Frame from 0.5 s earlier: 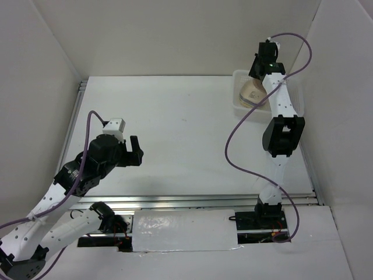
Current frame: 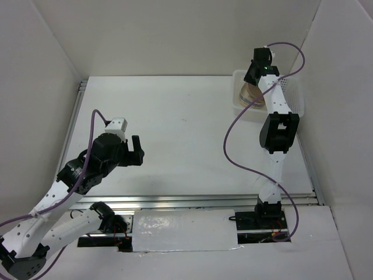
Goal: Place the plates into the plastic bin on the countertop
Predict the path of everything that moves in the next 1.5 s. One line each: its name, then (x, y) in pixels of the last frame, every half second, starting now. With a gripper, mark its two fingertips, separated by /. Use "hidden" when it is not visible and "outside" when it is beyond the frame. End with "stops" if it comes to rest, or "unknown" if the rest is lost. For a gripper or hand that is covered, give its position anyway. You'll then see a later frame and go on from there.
robot's left gripper: (122, 151)/(143, 152) (117, 151)/(139, 150) (92, 143)/(114, 134) (82, 154)/(104, 144)
robot's right gripper: (249, 81)/(249, 81) (237, 73)/(255, 80) (244, 136)/(264, 140) (258, 155)/(274, 156)

